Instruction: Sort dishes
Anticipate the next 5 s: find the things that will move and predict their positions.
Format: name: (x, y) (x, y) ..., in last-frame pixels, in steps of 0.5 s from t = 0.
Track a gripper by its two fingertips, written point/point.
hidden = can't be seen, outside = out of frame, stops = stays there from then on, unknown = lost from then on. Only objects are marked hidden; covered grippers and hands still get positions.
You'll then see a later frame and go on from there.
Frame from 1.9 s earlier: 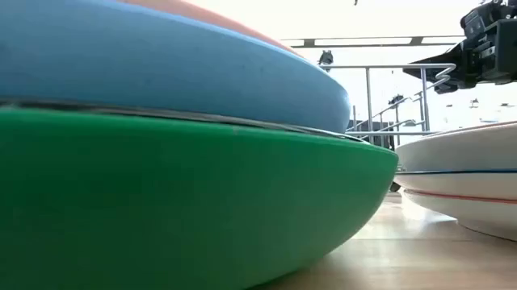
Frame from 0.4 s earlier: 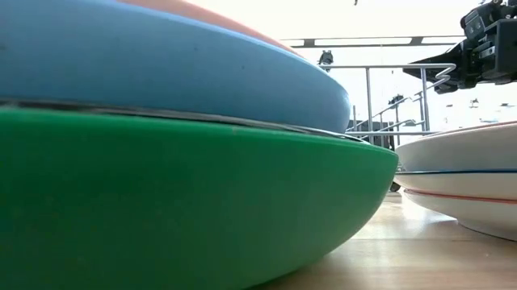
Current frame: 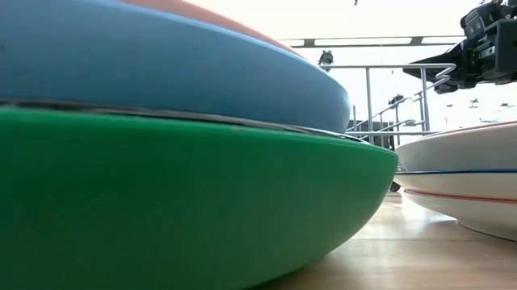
robot's left gripper: (79, 91)/(79, 91) (79, 91)/(79, 91) (79, 91)/(79, 91) (79, 91)/(79, 91) (79, 91)/(79, 91) (79, 91)/(79, 91) (79, 91)/(79, 91) (80, 87)/(80, 87) (92, 68)/(92, 68) (121, 4)/(121, 4) outside
robot's right gripper: (402, 70)/(402, 70) (402, 70)/(402, 70) (402, 70)/(402, 70) (402, 70)/(402, 70) (402, 70)/(402, 70) (402, 70)/(402, 70) (402, 70)/(402, 70) (402, 69)/(402, 69) (402, 69)/(402, 69) (402, 64)/(402, 64) (412, 36)/(412, 36)

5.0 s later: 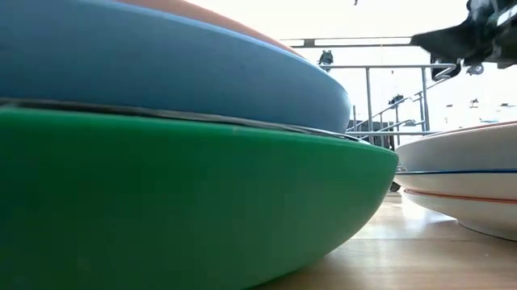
robot's right gripper: (412, 36)/(412, 36) (423, 15)/(423, 16) outside outside outside outside outside outside outside outside outside

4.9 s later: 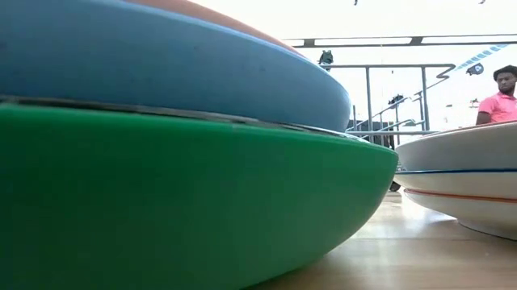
orange divided plate: (507, 143) (507, 143) (507, 143) (507, 143) (507, 143) (507, 143) (507, 143) hidden hidden (508, 124) (487, 85)
plain white plate: (497, 151) (497, 151) (497, 151) (497, 151) (497, 151) (497, 151) (497, 151) (510, 148) (512, 148) (508, 150) (502, 150)
robot's right gripper: outside outside outside outside outside outside outside outside outside outside (494, 91)/(494, 91)

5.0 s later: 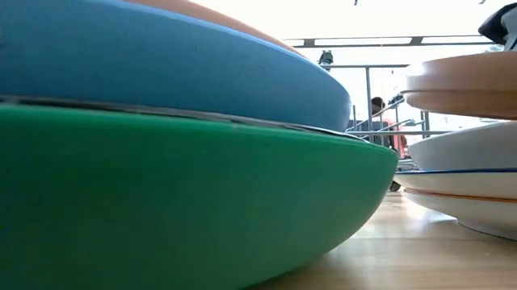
orange divided plate: (487, 85) (460, 0) hidden (358, 0) (331, 0) (335, 0) (317, 24) (308, 60) hidden hidden hidden
robot's left gripper: outside outside outside outside outside outside outside outside (136, 2)/(151, 12) (134, 8)/(148, 16) (134, 8)/(148, 17)
robot's right gripper: (494, 91)/(494, 91) (448, 2)/(448, 2) outside outside outside outside (334, 3)/(334, 3) (318, 40)/(318, 40) (305, 70)/(305, 70) (301, 64)/(301, 64) (315, 62)/(315, 62)

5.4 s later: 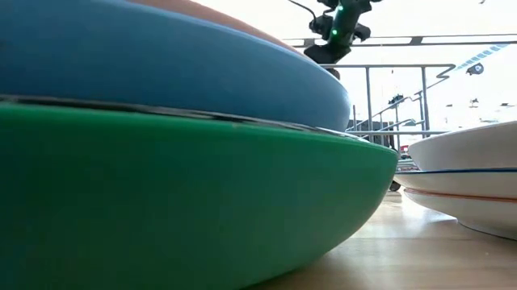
orange divided plate: (313, 89) (326, 86) (330, 52) (321, 58) (303, 42) (296, 37) (287, 32) (279, 22) (272, 22) stops
robot's left gripper: (135, 1)/(152, 9) (147, 17)/(163, 18) outside (219, 7)/(226, 1) (237, 31)/(244, 21) (261, 43)/(267, 28) (265, 38)/(266, 36) (254, 34)/(254, 32) (254, 33)/(253, 32) (254, 32)/(253, 31) (254, 30)/(253, 26)
robot's right gripper: (328, 69)/(328, 69) (333, 72)/(333, 72) (339, 32)/(339, 32) (336, 35)/(336, 35) (327, 17)/(327, 17) (322, 15)/(322, 15) (319, 15)/(319, 15) (335, 17)/(340, 19) (305, 33)/(317, 36) (293, 22)/(304, 29) (291, 20)/(295, 23)

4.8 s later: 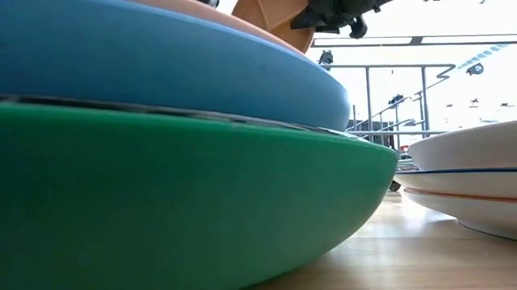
orange divided plate: (272, 21) (274, 19) (292, 21) (309, 40) (298, 53) hidden hidden hidden hidden hidden (315, 78)
robot's left gripper: (254, 32)/(253, 30) (252, 30)/(250, 23) (237, 18)/(236, 13) outside outside outside (193, 0)/outside (195, 4)/(208, 2) (198, 9)/(211, 8) (199, 12)/(212, 11) (215, 11)/(223, 7)
robot's right gripper: (291, 25)/(294, 27) (295, 23)/(299, 26) (317, 31)/(321, 34) (330, 56)/(334, 57) (307, 56)/(311, 57) (298, 79)/(302, 80) (305, 86)/(309, 86) (305, 92)/(308, 92) (303, 98)/(307, 99) (304, 89)/(308, 89) (328, 67)/(332, 66)

